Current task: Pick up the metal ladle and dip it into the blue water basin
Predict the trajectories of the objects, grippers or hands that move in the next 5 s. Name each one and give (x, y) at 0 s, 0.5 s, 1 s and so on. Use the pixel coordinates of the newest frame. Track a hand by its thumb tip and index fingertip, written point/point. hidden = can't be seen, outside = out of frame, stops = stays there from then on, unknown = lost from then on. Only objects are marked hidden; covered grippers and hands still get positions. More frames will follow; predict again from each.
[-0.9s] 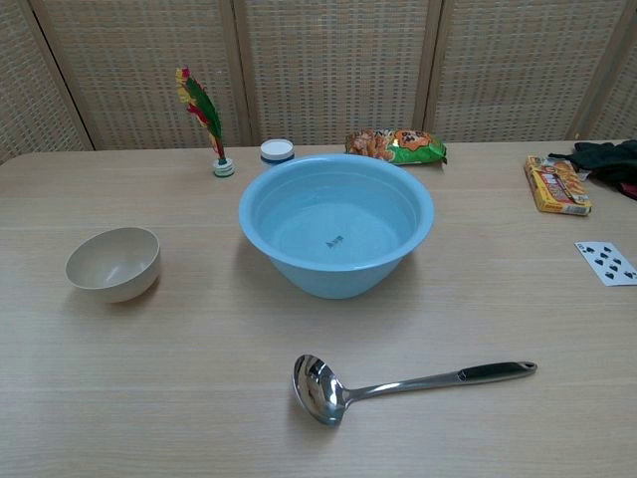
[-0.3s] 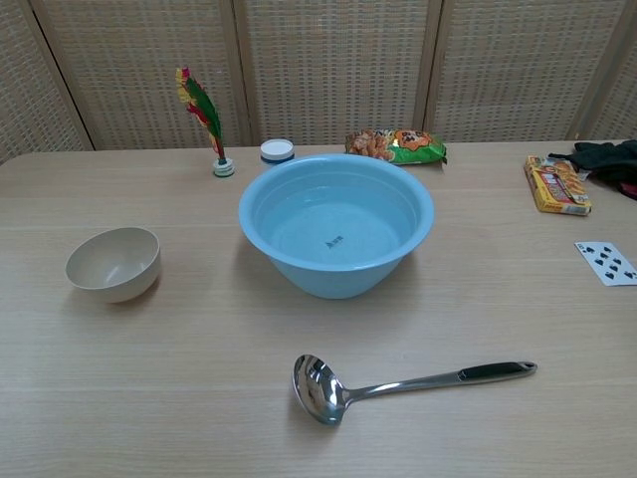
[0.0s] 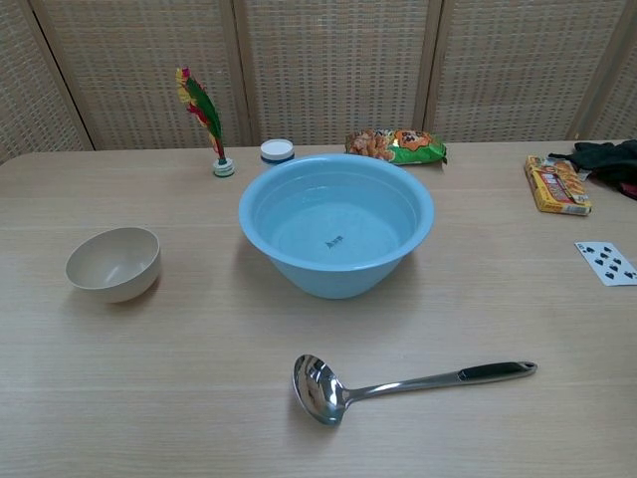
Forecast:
metal ladle: (398, 386) (398, 386) (398, 386) (398, 386) (399, 387) (410, 397) (424, 378) (437, 332) (409, 258) (389, 194) (383, 175)
robot hand: outside (535, 370)/(491, 328) (496, 382)/(468, 352) (487, 384)/(467, 362) (483, 386)/(472, 369) (492, 386)/(482, 372) (524, 361)/(512, 344) (549, 324)/(536, 304) (532, 251)/(520, 233) (487, 179)/(478, 165) (458, 155)/(451, 144)

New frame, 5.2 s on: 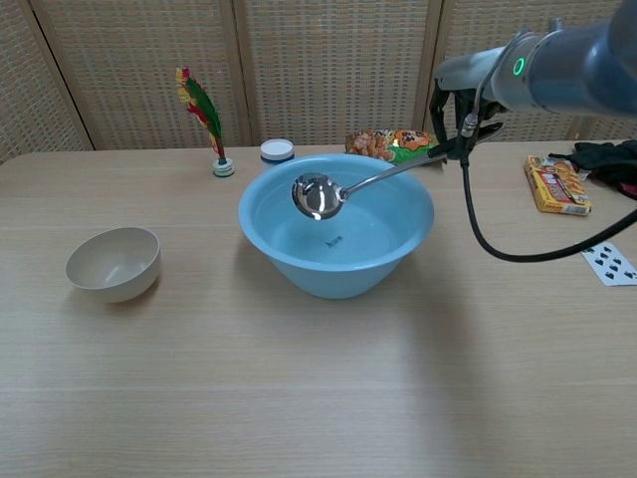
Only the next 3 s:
metal ladle: (383, 176) (380, 196) (374, 207) (379, 207) (390, 201) (400, 179) (402, 162)
robot hand: (450, 155)/(444, 145) (439, 162)/(431, 153) (432, 173)/(423, 165) (439, 177)/(429, 168) (453, 172)/(442, 160) (467, 151)/(460, 139) (470, 131)/(463, 118)

